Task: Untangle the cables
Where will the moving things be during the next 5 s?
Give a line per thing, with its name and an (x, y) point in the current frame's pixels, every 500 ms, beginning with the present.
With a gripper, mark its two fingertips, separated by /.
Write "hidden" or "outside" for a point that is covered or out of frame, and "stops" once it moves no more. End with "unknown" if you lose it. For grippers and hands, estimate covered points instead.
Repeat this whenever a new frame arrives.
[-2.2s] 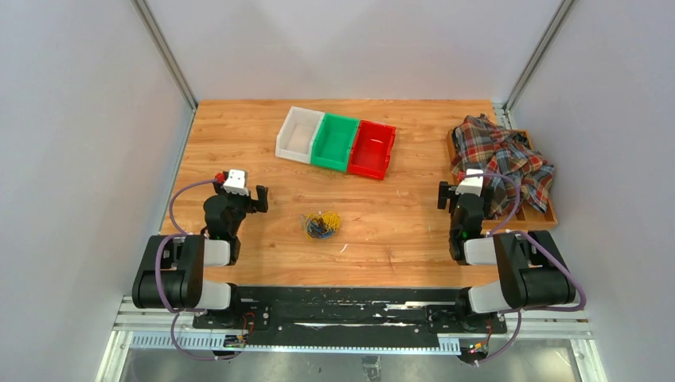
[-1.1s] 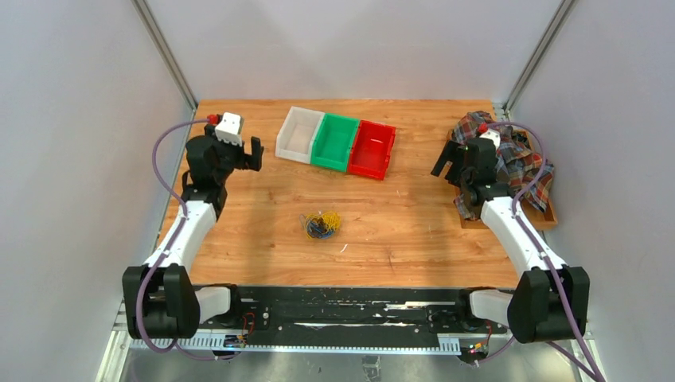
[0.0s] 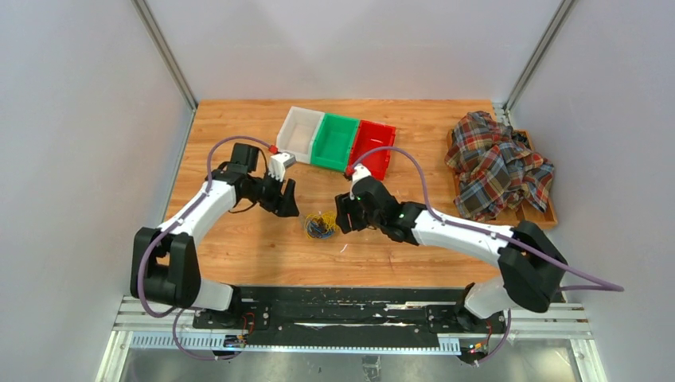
blue cable: (317, 227) (313, 224) (309, 220) (305, 218) (300, 217) (299, 217) (294, 212) (290, 207) (300, 195) (305, 123) (302, 147)
blue cable: (317, 228) (313, 225) (309, 222) (305, 221) (300, 220) (299, 219) (294, 215) (290, 211) (301, 230) (314, 257) (314, 257)
blue cable: (317, 228) (313, 225) (309, 222) (305, 221) (300, 220) (299, 219) (294, 215) (290, 211) (301, 230) (314, 259) (314, 259)
yellow cable bundle: (326, 223) (323, 223) (320, 223) (314, 227) (308, 231) (309, 227) (303, 224) (299, 223) (308, 238) (313, 243) (313, 242)
dark brown cable: (319, 226) (316, 225) (313, 223) (308, 226) (306, 230) (307, 227) (300, 224) (295, 222) (304, 234) (309, 247) (309, 247)
robot's left gripper: (287, 206)/(299, 213) (297, 220)/(306, 222) (302, 214)/(302, 214) (299, 198)/(299, 198) (297, 197)/(297, 197) (295, 197)/(295, 197) (295, 197)/(295, 197) (298, 187)/(298, 187) (302, 157)/(302, 157) (289, 101)/(289, 101) (294, 135)/(294, 135)
robot's right gripper: (336, 220)/(352, 213) (344, 216)/(362, 209) (341, 214)/(359, 207) (315, 207)/(338, 193) (300, 208)/(321, 192) (296, 207)/(316, 193) (289, 199)/(306, 186) (281, 192)/(298, 181) (291, 202)/(307, 192) (311, 215)/(326, 207) (336, 145)/(358, 142)

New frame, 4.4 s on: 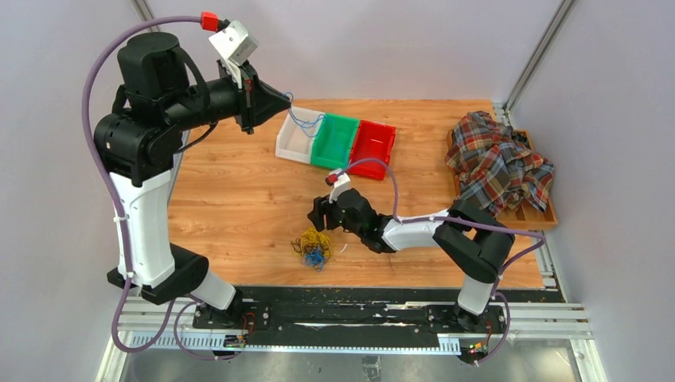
white bin: (299, 134) (300, 135) (301, 136) (300, 144) (295, 165) (290, 178) stops
green bin: (335, 142) (336, 143) (336, 143) (336, 147) (335, 162) (331, 177) stops
red bin: (371, 150) (372, 150) (373, 151) (374, 151) (373, 160) (371, 176) stops
blue cable: (305, 120) (302, 144) (300, 169) (298, 183) (295, 180) (293, 178) (293, 182) (295, 181) stops
robot's left gripper: (291, 102)/(291, 102) (294, 131)/(294, 131) (291, 148)/(291, 148) (286, 163)/(286, 163) (285, 158)/(285, 158) (284, 152)/(284, 152) (288, 166)/(288, 166) (290, 171)/(299, 183) (273, 142)/(293, 164) (279, 201)/(292, 222) (290, 216)/(298, 232)
robot's right gripper: (309, 214)/(324, 207) (333, 155)/(355, 151) (348, 146)/(367, 144) (348, 144)/(359, 143) (351, 160)/(357, 160) (348, 175)/(354, 176) (348, 176)/(368, 179) (358, 176)/(376, 179) (348, 185)/(372, 183) (315, 242)/(328, 229) (320, 248)/(322, 247)

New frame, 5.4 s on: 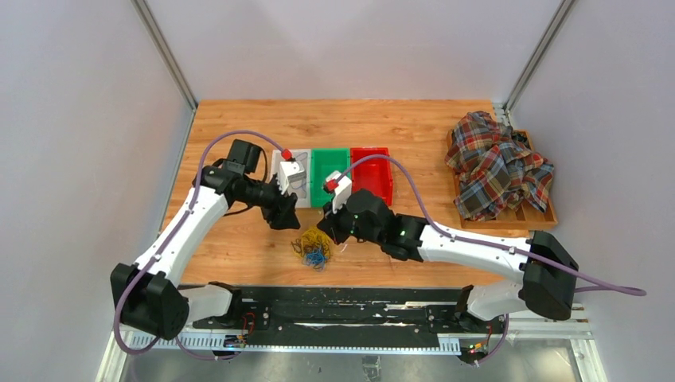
blue cable: (314, 257) (314, 256) (315, 253) (315, 251) (312, 238) (312, 232) (311, 226) (308, 207) (302, 163) (292, 133) (286, 152)
blue cable: (314, 259) (315, 257) (315, 255) (316, 252) (313, 240) (313, 236) (313, 232) (313, 221) hidden (329, 217) (331, 217)
dark brown cable: (309, 247) (310, 247) (310, 246) (310, 246) (310, 243) (312, 243) (313, 244) (318, 241) (320, 238) (317, 243) (317, 244)
robot's left gripper: (295, 213)/(301, 226) (305, 239)/(307, 254) (307, 251)/(307, 268) (311, 244)/(311, 244) (307, 210)/(307, 210) (301, 204)/(301, 204) (304, 202)/(304, 202) (312, 183)/(312, 183) (299, 144)/(299, 144) (272, 96)/(272, 96) (282, 140)/(282, 140)
robot's right gripper: (318, 225)/(318, 224) (338, 224)/(350, 218) (350, 212)/(368, 205) (353, 212)/(369, 206) (325, 216)/(342, 200) (307, 212)/(323, 195) (307, 195)/(322, 184) (297, 199)/(312, 189) (310, 220)/(324, 211) (322, 238)/(332, 232) (331, 229)/(345, 221)

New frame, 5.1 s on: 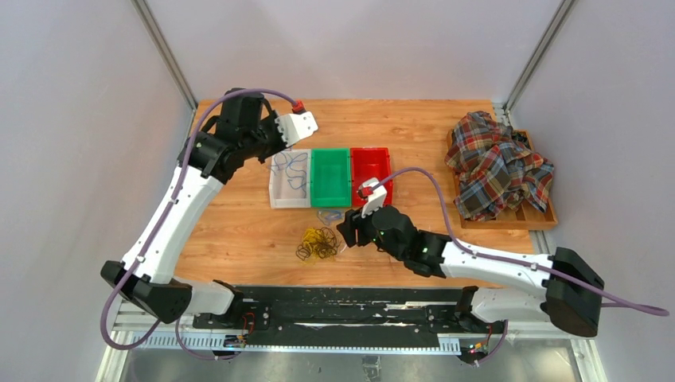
blue cable: (285, 163) (291, 164) (293, 172) (293, 178) stops
blue cable: (331, 217) (332, 218) (332, 218) (332, 218) (332, 218) (332, 218) (332, 218) (330, 215) (327, 212) (315, 201) (305, 190)
robot's left gripper: (278, 139)/(278, 139) (285, 144)/(285, 144) (291, 152)/(291, 152) (291, 163)/(291, 164) (285, 161)/(297, 175) (281, 135)/(302, 157) (281, 170)/(299, 192) (285, 180)/(299, 204) (291, 182)/(301, 206) (299, 176)/(308, 204) (303, 188)/(304, 191)
robot's right gripper: (337, 225)/(352, 217) (363, 228)/(384, 218) (362, 231)/(382, 223) (355, 220)/(376, 214) (357, 215)/(379, 210) (354, 215)/(381, 211) (337, 221)/(356, 217) (339, 219)/(340, 219) (336, 199)/(336, 199) (323, 190)/(324, 189) (318, 189)/(318, 189)

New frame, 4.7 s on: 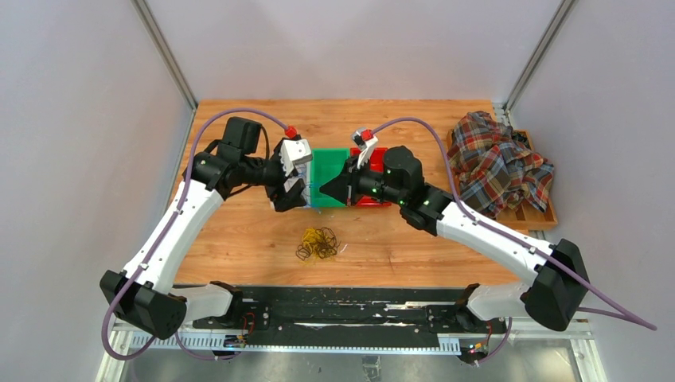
blue cable: (309, 195) (303, 187) (298, 174) (296, 178) (294, 182) (292, 181) (292, 180) (292, 180) hidden hidden hidden
yellow cable bundle: (315, 242) (315, 242) (315, 242) (315, 242) (315, 242) (315, 242) (315, 242) (312, 237) (311, 231) stops
robot's left gripper: (298, 176)/(307, 203) (302, 185)/(302, 185) (291, 159)/(291, 159) (286, 169)/(286, 170) (274, 162)/(287, 178) (299, 201)/(305, 219) (309, 229)/(310, 237) (310, 231)/(310, 231) (311, 218)/(311, 218) (315, 212)/(315, 212) (316, 215)/(316, 216)
robot's right gripper: (320, 189)/(321, 188) (319, 187)/(320, 187) (335, 190)/(350, 184) (347, 192)/(365, 187) (350, 195)/(368, 190) (350, 203)/(367, 199) (356, 209)/(368, 205) (358, 208)/(366, 206) (346, 211)/(361, 205) (318, 225)/(333, 213) (314, 224)/(323, 218)

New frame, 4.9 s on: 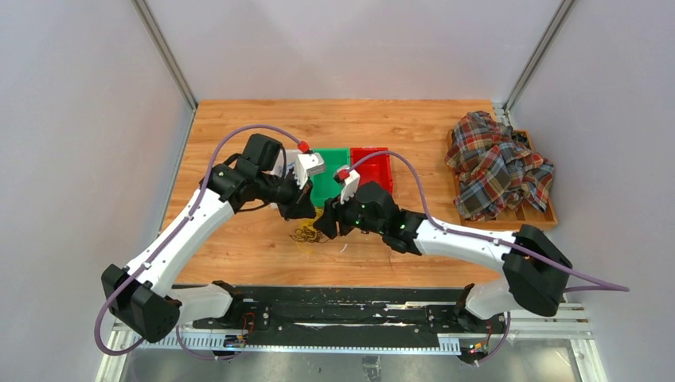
yellow cable bundle: (310, 227) (311, 236) (311, 241) (313, 240) (318, 240) (318, 242) (316, 249) (321, 252) (317, 243) (315, 241) (310, 231)
dark brown cable: (308, 235) (314, 241) (317, 244) (320, 245) (326, 246) (326, 247) (321, 252) (323, 257) (319, 250) (317, 246) (313, 238)
robot's left gripper: (316, 216)/(316, 216) (294, 229)/(302, 251) (298, 227)/(304, 239) (308, 226)/(308, 226) (311, 227)/(311, 227) (312, 226)/(312, 226) (317, 210)/(317, 210) (302, 161)/(302, 161) (294, 142)/(294, 142) (296, 140)/(296, 140) (280, 121)/(280, 121)
robot's right gripper: (314, 224)/(325, 216) (325, 229)/(326, 229) (335, 228)/(336, 228) (328, 229)/(337, 223) (312, 229)/(322, 219) (311, 221)/(321, 211) (303, 223)/(313, 215) (317, 230)/(327, 223) (327, 211)/(348, 199) (296, 210)/(314, 191) (292, 220)/(304, 208)

